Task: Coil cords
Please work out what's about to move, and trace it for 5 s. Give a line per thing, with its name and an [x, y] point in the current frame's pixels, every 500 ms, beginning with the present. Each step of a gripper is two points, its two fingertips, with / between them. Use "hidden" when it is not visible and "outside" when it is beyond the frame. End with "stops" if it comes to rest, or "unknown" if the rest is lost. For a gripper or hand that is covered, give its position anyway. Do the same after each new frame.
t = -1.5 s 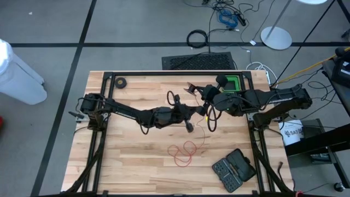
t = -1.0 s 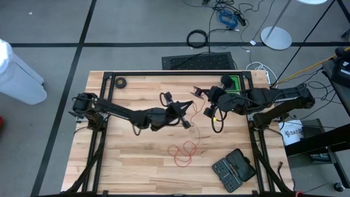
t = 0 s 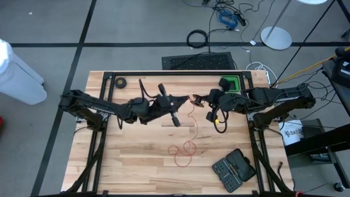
small wire spool: [197, 101] [197, 104] [197, 107] [198, 110] stops
robot's left gripper: [189, 97]/[189, 97] [191, 92]/[191, 92] [183, 97]/[183, 97] [178, 106]/[179, 110] [176, 111]/[178, 118] [186, 108]/[188, 115] [192, 111]/[193, 119] [194, 112]/[195, 120] [195, 113]/[195, 113] [194, 113]/[194, 113] [191, 111]/[191, 111]
robot's right gripper: [202, 98]/[202, 98] [200, 101]/[200, 101] [201, 105]/[201, 105] [202, 107]/[202, 107] [202, 107]/[202, 107] [202, 107]/[202, 107] [202, 107]/[202, 107] [202, 107]/[202, 107] [202, 107]/[202, 107] [203, 113]/[204, 110] [206, 117]/[206, 111]

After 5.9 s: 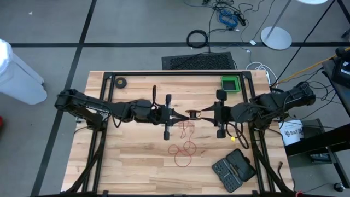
robot's left gripper: [189, 118]/[189, 118] [189, 119]/[189, 119] [189, 119]/[189, 120] [186, 114]/[187, 121] [176, 118]/[177, 124] [179, 115]/[180, 120] [185, 118]/[185, 124] [191, 124]/[190, 130] stops
robot's right gripper: [201, 117]/[201, 111] [198, 116]/[198, 110] [197, 113]/[197, 112] [198, 112]/[198, 112] [201, 106]/[201, 106] [202, 110]/[202, 110] stops

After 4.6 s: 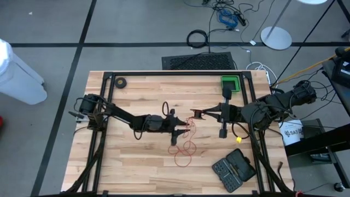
robot's left gripper: [189, 125]/[190, 130] [189, 124]/[190, 129] [193, 126]/[193, 131] [194, 126]/[194, 131] [193, 127]/[194, 132] [192, 126]/[193, 131] [191, 126]/[192, 132] [190, 126]/[191, 129] [186, 130]/[186, 131] [165, 133]/[165, 133] [154, 144]/[154, 144]

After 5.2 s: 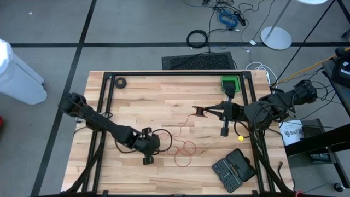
small wire spool: [200, 112] [200, 112] [200, 112] [200, 112] [200, 112] [200, 112] [200, 112] [200, 112] [200, 112] [199, 112] [197, 104]
thin red wire: [179, 144] [181, 144] [181, 144] [182, 144] [182, 144] [182, 144] [182, 144] [182, 144] [182, 144] [182, 143] [185, 139]
robot's left gripper: [157, 147]/[157, 149] [164, 141]/[164, 145] [179, 124]/[181, 132] [185, 122]/[188, 131] [187, 119]/[190, 128] [189, 120]/[192, 129] [189, 122]/[192, 131] [189, 123]/[191, 129] [188, 122]/[189, 124] [190, 121]/[190, 121] [196, 112]/[196, 112]
robot's right gripper: [205, 109]/[205, 109] [205, 109]/[205, 109] [205, 109]/[205, 109] [204, 109]/[204, 109] [204, 109]/[204, 109] [204, 109]/[204, 109] [205, 109]/[205, 109] [205, 109]/[205, 109] [205, 109]/[205, 109] [204, 109]/[204, 109] [201, 102]/[201, 102]

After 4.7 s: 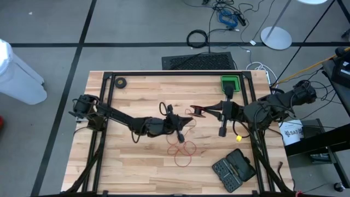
small wire spool: [198, 112] [197, 99] stops
robot's left gripper: [192, 118]/[192, 118] [200, 109]/[200, 109] [201, 125]/[202, 128] [186, 129]/[187, 135] [184, 115]/[188, 121] [192, 112]/[195, 118] [192, 111]/[195, 117] [193, 111]/[196, 116] [193, 110]/[196, 115] [195, 113]/[196, 115] [197, 116]/[197, 116]
robot's right gripper: [203, 109]/[203, 109] [203, 97]/[203, 97] stops

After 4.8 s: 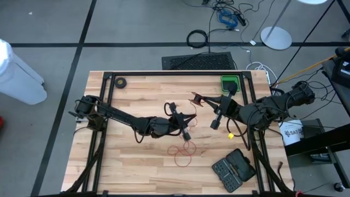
small wire spool: [197, 99] [197, 99] [197, 97] [197, 95] [196, 95] [195, 98] [193, 105] [192, 111] stops
robot's left gripper: [196, 115]/[196, 115] [201, 110]/[201, 110] [206, 107]/[206, 107] [207, 116]/[207, 116] [207, 117]/[207, 117] [199, 115]/[199, 115] [185, 110]/[185, 110] [179, 109]/[179, 109] [177, 113]/[178, 117] [167, 119]/[169, 123] [176, 128]/[177, 133]
robot's right gripper: [203, 98]/[203, 98] [203, 98]/[203, 98] [203, 95]/[203, 95] [202, 92]/[202, 92] [201, 95]/[201, 95] [200, 98]/[200, 98] [198, 104]/[198, 104] [197, 109]/[197, 109] stops

